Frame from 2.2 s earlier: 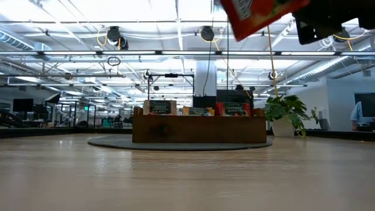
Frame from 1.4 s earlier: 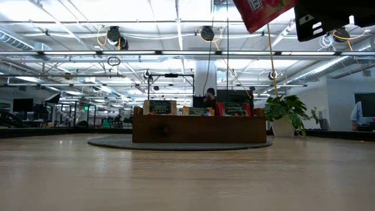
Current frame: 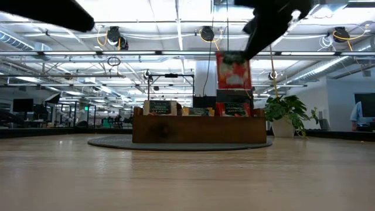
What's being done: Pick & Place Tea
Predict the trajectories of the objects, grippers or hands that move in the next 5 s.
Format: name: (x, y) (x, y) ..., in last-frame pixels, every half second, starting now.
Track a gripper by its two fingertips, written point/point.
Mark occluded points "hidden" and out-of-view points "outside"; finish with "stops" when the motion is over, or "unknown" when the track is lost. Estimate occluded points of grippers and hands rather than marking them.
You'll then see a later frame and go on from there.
red strawberry tea packet: (233, 70) (235, 89) (236, 107) (236, 117) stops
left gripper: (92, 23)/(93, 26) (89, 30)/(90, 33) (85, 38)/(86, 40) (87, 41)/(88, 44) outside outside (115, 0)/(118, 0) (97, 24)/(98, 25) (86, 50)/(86, 51) (83, 55)/(84, 56) (85, 55)/(86, 57)
right gripper: (244, 57)/(246, 59) (245, 79)/(247, 80) (246, 100)/(249, 101) (247, 106)/(250, 107) (258, 62)/(262, 64) (280, 22)/(283, 24) (305, 3)/(308, 3) (310, 19)/(312, 18) (309, 27)/(311, 25) (307, 26)/(309, 25) (306, 25)/(308, 23)

